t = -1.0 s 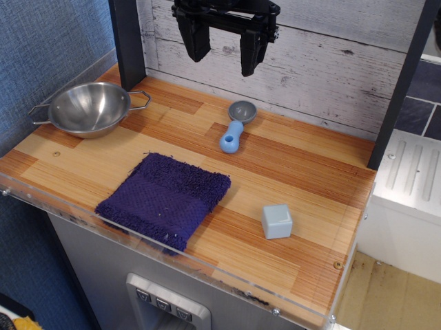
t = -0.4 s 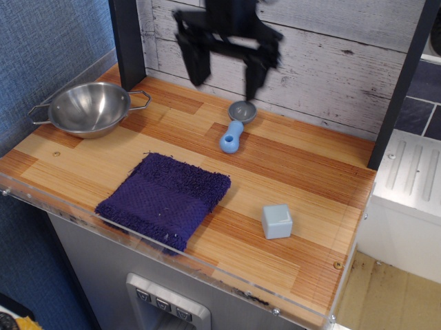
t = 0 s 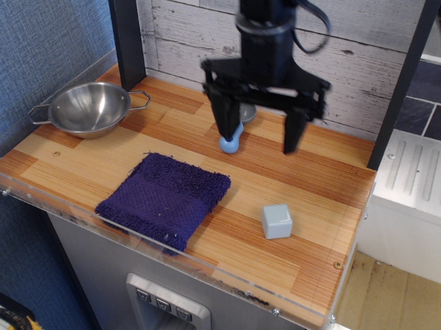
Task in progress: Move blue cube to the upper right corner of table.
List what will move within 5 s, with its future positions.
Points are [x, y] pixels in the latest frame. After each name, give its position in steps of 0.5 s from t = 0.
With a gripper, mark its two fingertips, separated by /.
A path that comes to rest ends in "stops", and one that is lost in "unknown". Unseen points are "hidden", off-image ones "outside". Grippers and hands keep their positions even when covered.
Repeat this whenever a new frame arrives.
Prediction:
pale blue cube: [277, 221] [277, 221] [277, 221] [279, 220] [283, 218] [280, 186] [290, 155] [317, 139] [321, 142] stops
black robot gripper: [228, 140]/[289, 152] [241, 189]/[303, 193] [249, 220]/[308, 219] [256, 236]/[305, 236] [265, 247]/[300, 248] [261, 212]/[295, 216] [272, 177]/[303, 182] [300, 160]/[329, 166] [298, 158]/[335, 168] [296, 157]/[340, 169] [300, 136]/[350, 151]

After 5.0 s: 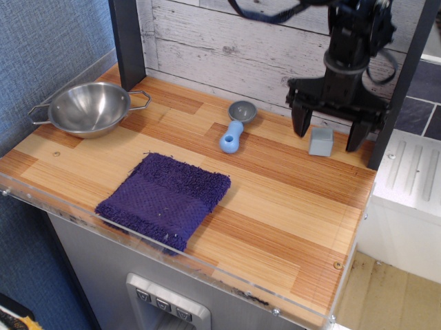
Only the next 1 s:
black robot gripper: [300, 136]/[350, 151] [303, 103]/[358, 120] [303, 97]/[358, 115]

